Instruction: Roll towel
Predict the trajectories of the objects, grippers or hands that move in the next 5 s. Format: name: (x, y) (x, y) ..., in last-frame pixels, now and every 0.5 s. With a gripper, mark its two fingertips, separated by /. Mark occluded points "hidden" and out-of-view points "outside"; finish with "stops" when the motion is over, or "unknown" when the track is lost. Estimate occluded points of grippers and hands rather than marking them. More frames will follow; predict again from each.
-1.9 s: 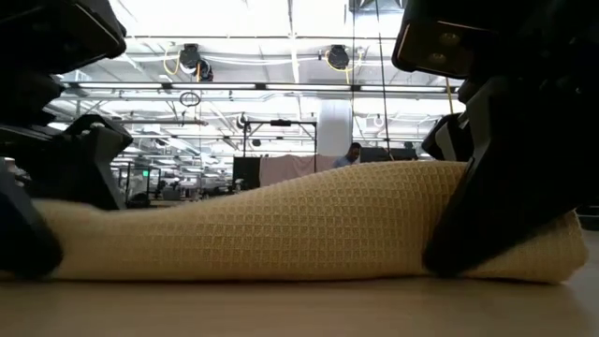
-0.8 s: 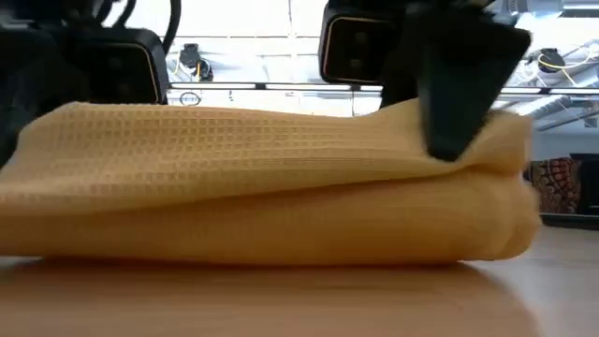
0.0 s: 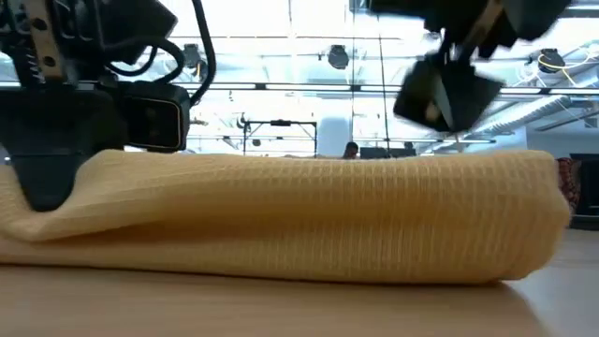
yellow waffle-weave towel: (279, 215) (272, 216) (265, 218) (254, 218) (235, 214) (215, 209) (212, 212) (209, 213) (209, 213) (206, 218) (202, 219)
robot's left gripper: (44, 218)/(43, 214) (40, 237)/(39, 233) (52, 243)/(51, 240) (53, 243)/(53, 240) (41, 240)/(35, 204) (47, 150)/outside (97, 105)/outside (108, 189)/(28, 168) (70, 205)/(67, 202) (81, 234)/(80, 231) (77, 243)/(75, 229)
robot's right gripper: (541, 38)/(472, 130) (524, 42)/(414, 137) (431, 182)/(369, 183) (390, 206)/(368, 203) (360, 223)/(360, 225) (334, 228)/(334, 229) (329, 229)/(329, 230) (328, 232)/(329, 233) (340, 222)/(341, 227) (384, 70)/(364, 123) (330, 154)/(330, 178)

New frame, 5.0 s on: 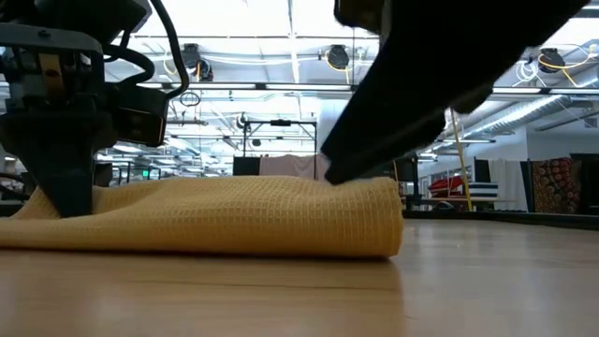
yellow waffle-weave towel: (202, 219) (195, 221) (195, 219) (195, 217) (198, 219) (199, 216) (197, 197) (199, 185) (199, 194) (200, 203) (201, 208)
robot's left gripper: (77, 243)/(75, 229) (85, 228)/(83, 210) (121, 128)/(108, 102) (93, 124)/(16, 78) (116, 204)/outside (109, 231)/(71, 235) (27, 173)/(21, 170) (50, 176)/(48, 173) (61, 234)/(60, 230) (79, 213)/(80, 207) (98, 209)/(99, 204)
robot's right gripper: (330, 154)/(330, 178) (325, 209)/(330, 219) (318, 214)/(326, 225) (327, 221)/(331, 234) (326, 223)/(331, 233) (326, 224)/(329, 231) (339, 197)/(338, 199) (332, 162)/(331, 166) (327, 196)/(326, 201) (388, 110)/(381, 150) (355, 96)/(352, 137)

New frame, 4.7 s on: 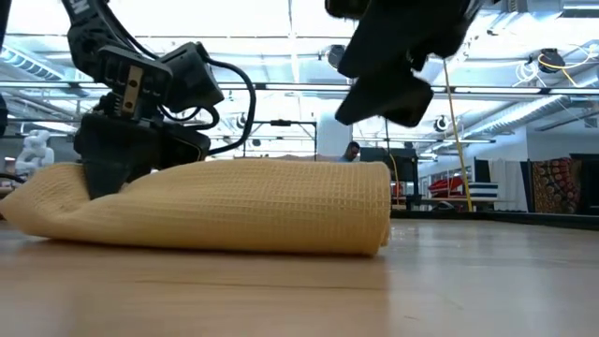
yellow waffle-weave towel: (200, 207) (201, 209) (201, 210) (200, 209) (194, 202) (192, 202) (199, 205) (205, 208) (202, 201) (191, 186) (173, 200)
robot's left gripper: (94, 209)/(95, 204) (99, 210)/(100, 204) (103, 211)/(104, 206) (102, 211)/(104, 206) (104, 162)/(104, 120) (150, 106)/(97, 42) (175, 163)/(113, 138) (182, 191)/(118, 213) (149, 220)/(124, 224) (118, 168)/(112, 162) (82, 209)/(76, 200)
robot's right gripper: (347, 75)/(343, 118) (343, 144)/(340, 167) (307, 192)/(313, 196) (292, 220)/(299, 222) (298, 237)/(300, 240) (295, 233)/(295, 235) (296, 213)/(296, 216) (293, 208)/(293, 211) (292, 195)/(295, 205) (331, 87)/(325, 132) (300, 132)/(303, 161)

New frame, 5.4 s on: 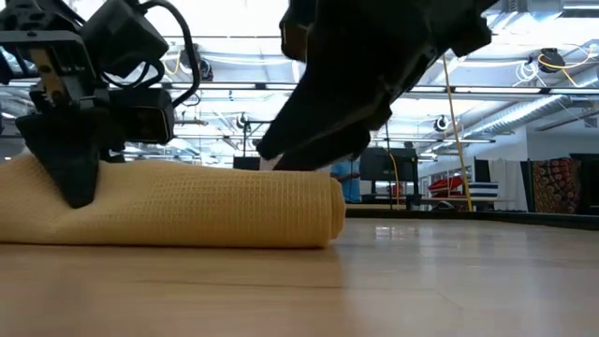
yellow waffle-weave towel: (168, 203) (173, 204) (171, 204) (170, 201) (166, 201) (174, 209) (185, 206) (191, 204) (181, 201) (168, 197) (164, 198)
robot's left gripper: (84, 215)/(79, 205) (106, 213)/(102, 204) (102, 217)/(98, 208) (115, 201)/(102, 176) (125, 129)/(67, 56) (132, 139)/(60, 113) (152, 193)/(97, 207) (142, 216)/(116, 220) (115, 187)/(107, 181) (111, 163)/(108, 158) (81, 191)/(77, 186)
robot's right gripper: (262, 151)/(272, 177) (254, 182)/(269, 191) (252, 221)/(267, 223) (254, 224)/(264, 229) (257, 225)/(259, 227) (262, 215)/(263, 219) (268, 200)/(270, 205) (271, 195)/(273, 201) (291, 123)/(298, 163) (306, 60)/(304, 98) (232, 127)/(247, 160)

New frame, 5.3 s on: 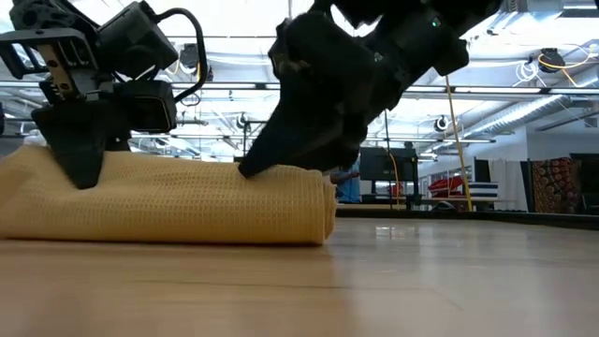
yellow waffle-weave towel: (163, 199) (163, 201) (161, 201) (162, 200) (163, 201) (175, 208) (182, 204) (181, 198) (181, 197) (177, 197) (172, 197)
robot's left gripper: (88, 192)/(85, 187) (90, 193)/(87, 188) (101, 201)/(95, 191) (134, 110)/(99, 64) (132, 123)/(75, 103) (149, 200)/(78, 219) (131, 226)/(108, 230) (123, 190)/(118, 186) (121, 206)/(118, 200) (115, 208)/(112, 202) (114, 204)/(110, 191)
robot's right gripper: (241, 167)/(261, 187) (245, 194)/(264, 215) (252, 224)/(266, 233) (260, 230)/(261, 232) (259, 230)/(261, 231) (262, 226)/(263, 228) (265, 215)/(269, 222) (306, 63)/(312, 106) (249, 103)/(276, 139) (224, 205)/(263, 218) (235, 229)/(253, 235)

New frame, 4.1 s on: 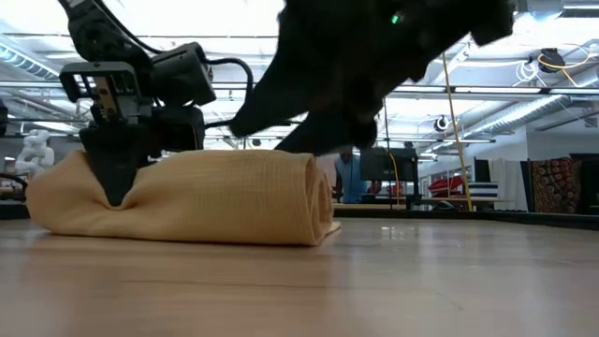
yellow waffle-weave towel: (181, 197) (176, 197) (171, 197) (167, 197) (166, 199) (166, 198) (167, 195) (168, 192) (160, 191) (140, 197) (142, 198)
robot's left gripper: (118, 210)/(115, 204) (116, 208)/(113, 202) (115, 197)/(109, 178) (148, 101)/(124, 57) (131, 131)/(80, 111) (141, 210)/(55, 213) (110, 224)/(87, 219) (119, 192)/(112, 184) (118, 185)/(114, 175) (83, 200)/(78, 190) (111, 219)/(108, 211)
robot's right gripper: (237, 128)/(269, 158) (222, 217)/(261, 229) (239, 231)/(250, 235) (238, 235)/(242, 238) (235, 235)/(238, 238) (238, 235)/(241, 238) (253, 208)/(266, 226) (295, 69)/(298, 117) (229, 144)/(260, 171) (196, 188)/(233, 199) (209, 218)/(232, 224)

